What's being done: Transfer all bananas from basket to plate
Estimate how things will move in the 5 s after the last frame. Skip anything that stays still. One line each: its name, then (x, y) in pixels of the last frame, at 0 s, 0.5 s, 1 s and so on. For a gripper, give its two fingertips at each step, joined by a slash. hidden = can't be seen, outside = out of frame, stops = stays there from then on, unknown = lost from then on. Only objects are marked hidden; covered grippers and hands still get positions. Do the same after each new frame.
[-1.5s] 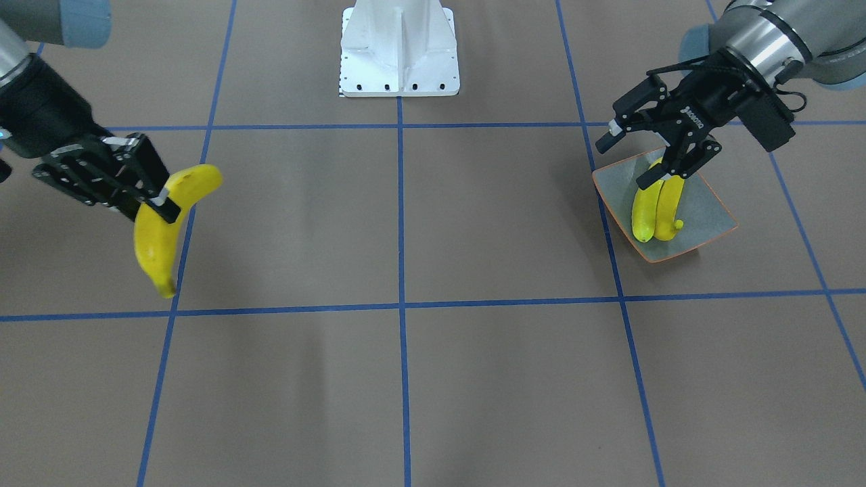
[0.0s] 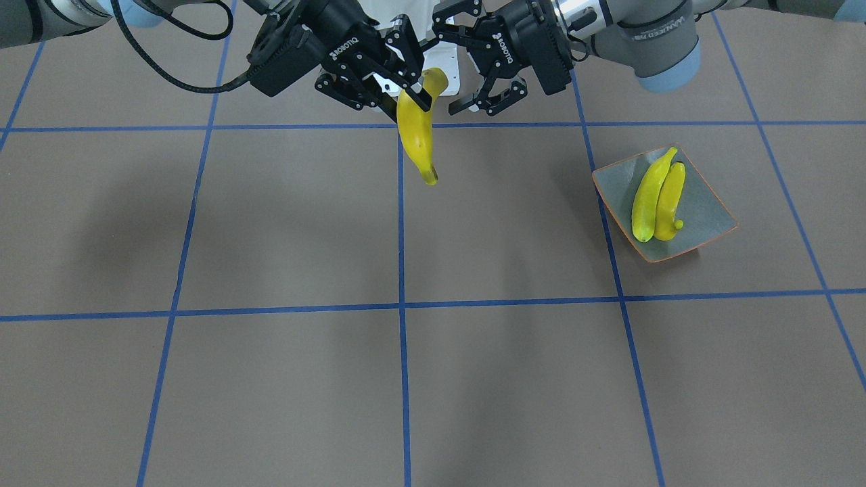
yellow banana: (417, 126) (426, 122) (436, 119) (458, 122) (517, 142) (576, 162) (621, 180) (620, 190) (620, 199) stops
robot's left gripper: (449, 109)/(416, 56) (427, 93)/(402, 50) (419, 84)/(404, 60) (450, 103)/(435, 81) (538, 133)/(524, 118) (601, 154)/(586, 142) (619, 169)/(603, 158) (646, 185)/(616, 165) (679, 190)/(639, 163) (711, 186)/(669, 156) (711, 188)/(669, 158)
robot's right gripper: (423, 106)/(400, 119) (432, 94)/(409, 108) (435, 85)/(406, 104) (398, 101)/(345, 134) (265, 191)/(211, 210) (143, 231)/(79, 246) (54, 230)/outside (35, 232)/outside (24, 232)/outside outside outside

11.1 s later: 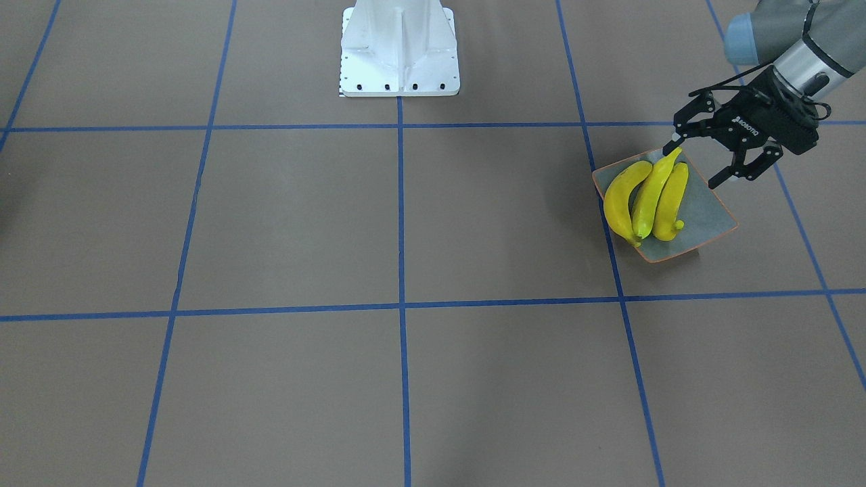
yellow banana: hidden hidden hidden hidden (326, 237) (372, 192) (423, 142) (467, 99) (467, 101) (468, 103) (496, 111)
robot's left gripper: (707, 185)/(665, 154) (708, 187)/(666, 158) (696, 189)/(654, 160) (677, 191)/(635, 162) (632, 182)/(592, 153) (576, 163)/(535, 131) (541, 149)/(500, 114) (505, 132)/(465, 95) (487, 123)/(450, 86) (469, 112)/(450, 91) (476, 116)/(458, 98)
robot's right gripper: outside outside outside outside (243, 298)/(228, 292) (374, 213)/(357, 213) (432, 156)/(413, 160) (452, 135)/(433, 141) (455, 127)/(436, 134) (457, 123)/(436, 131) (456, 87)/(403, 117)

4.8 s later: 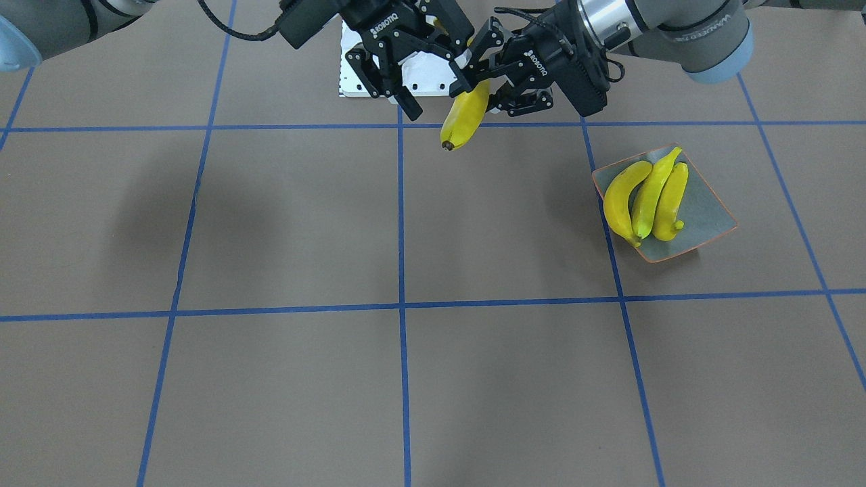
yellow banana: (468, 104) (536, 121) (604, 137) (648, 158) (672, 183) (684, 204) (685, 211) (684, 206) (683, 201) stops
robot's left gripper: (471, 113)/(453, 94) (509, 130)/(491, 114) (608, 155)/(591, 141) (662, 171)/(644, 156) (687, 199)/(670, 183) (702, 225)/(687, 210) (700, 229)/(685, 214) (694, 226)/(670, 200) (686, 218)/(655, 182) (681, 206)/(643, 169) (775, 211)/(722, 186)
robot's right gripper: (466, 94)/(419, 118) (408, 118)/(355, 143) (265, 193)/(209, 206) (147, 217)/(84, 229) (100, 216)/(33, 230) (69, 218)/(1, 231) (57, 224)/outside (57, 225)/outside (55, 223)/outside (20, 223)/outside outside

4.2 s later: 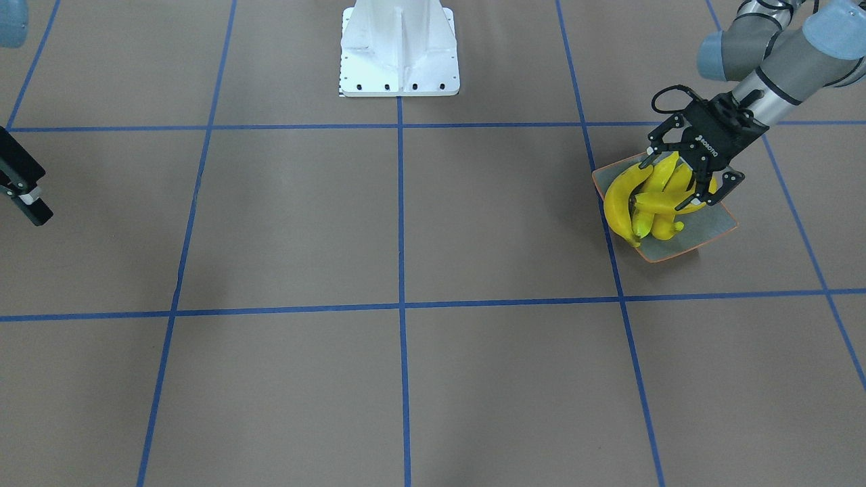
robot's left gripper: (677, 209)/(644, 171) (715, 210)/(670, 179) (842, 205)/(782, 183) outside outside outside outside outside outside outside outside
robot's right gripper: (45, 221)/outside outside outside outside outside outside outside outside outside stops

